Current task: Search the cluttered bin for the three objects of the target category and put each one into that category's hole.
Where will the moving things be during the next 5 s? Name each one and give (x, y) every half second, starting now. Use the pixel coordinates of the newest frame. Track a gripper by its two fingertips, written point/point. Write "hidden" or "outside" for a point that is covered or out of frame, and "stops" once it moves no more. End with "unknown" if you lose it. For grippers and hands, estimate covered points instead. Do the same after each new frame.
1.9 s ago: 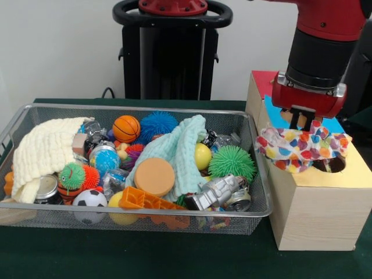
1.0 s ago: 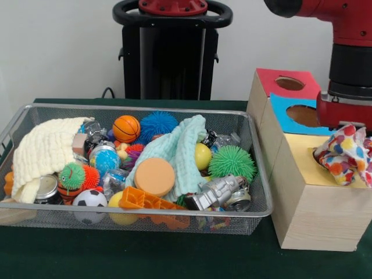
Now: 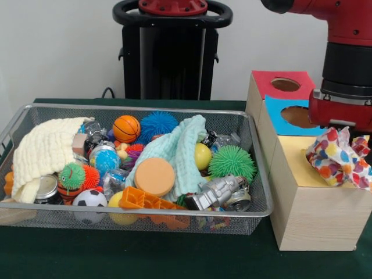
crumpled polka-dot paper: (339, 158) (335, 159) (334, 156) (332, 153) (330, 152) (322, 150) (322, 153) stops
gripper: (331, 166)/(331, 166) (316, 166)/(316, 166) (311, 169)/(311, 169) (323, 172)/(305, 168) (322, 172)/(305, 168) (326, 149)/(303, 144) (316, 119)/(290, 112) (312, 118)/(285, 112) (338, 124)/(307, 117) (350, 143)/(311, 137) (292, 180)/(256, 171)

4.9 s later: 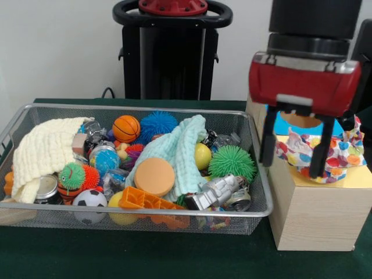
gripper: (298, 176)/(262, 167) (281, 194)/(249, 184) (314, 187)/(282, 179) (331, 183)/(299, 176) (325, 171)/(294, 164) (321, 164)/(292, 157) (319, 164)/(290, 157) (316, 162)/(288, 156) (314, 159)/(287, 153) (319, 158)/(293, 152) (326, 157)/(299, 152)

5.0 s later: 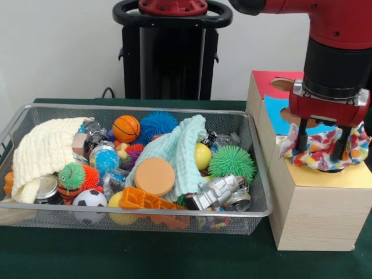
crumpled polka-dot paper: (325, 148) (327, 148) (326, 148) (327, 151) (325, 151) (330, 149) (332, 149) (333, 151) (333, 153) (331, 155) (330, 158)
gripper: (326, 157)/(299, 152) (329, 157)/(304, 152) (325, 159)/(300, 153) (308, 161)/(299, 159) (301, 161)/(301, 161) (305, 158)/(305, 158) (317, 155)/(317, 155) (315, 162)/(315, 162) (313, 165)/(313, 165) (311, 172)/(311, 172) (312, 177)/(312, 177)

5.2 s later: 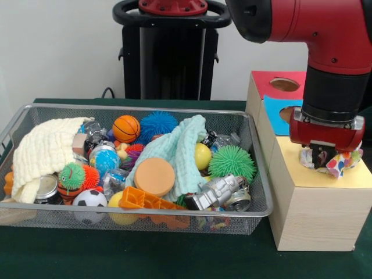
gripper: (312, 181)/(312, 181) (303, 197)/(303, 197) (305, 197)/(305, 197) (305, 195)/(305, 195) (311, 196)/(303, 195) (318, 196)/(302, 194) (318, 193)/(301, 191) (320, 172)/(303, 170) (322, 164)/(305, 161) (323, 154)/(303, 151) (316, 119)/(288, 114)

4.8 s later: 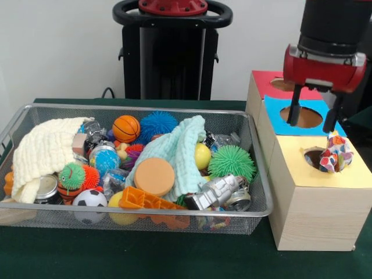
crumpled polka-dot paper: (335, 153) (335, 153) (335, 153) (335, 153) (335, 153) (335, 154) (335, 153) (334, 153) (333, 154) (330, 155) (327, 161)
gripper: (318, 134)/(294, 129) (324, 104)/(294, 99) (354, 105)/(324, 101) (353, 120)/(330, 116) (327, 126)/(327, 126) (329, 131)/(329, 131) (349, 139)/(349, 139) (341, 150)/(341, 150) (339, 152)/(339, 152) (338, 156)/(338, 156) (334, 168)/(334, 168)

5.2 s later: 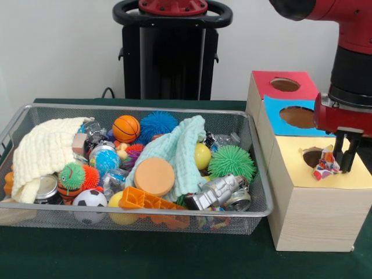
crumpled polka-dot paper: (326, 164) (322, 165) (325, 157) (326, 156) (330, 156) (328, 159) (326, 160) (326, 161) (327, 163) hidden hidden
gripper: (334, 170)/(334, 170) (322, 167)/(322, 167) (282, 151)/(282, 151) (276, 160)/(276, 160) (311, 158)/(311, 158) (324, 147)/(324, 147) (319, 152)/(319, 152) (311, 161)/(311, 161) (309, 165)/(309, 165) (306, 181)/(306, 181) (311, 193)/(311, 193)

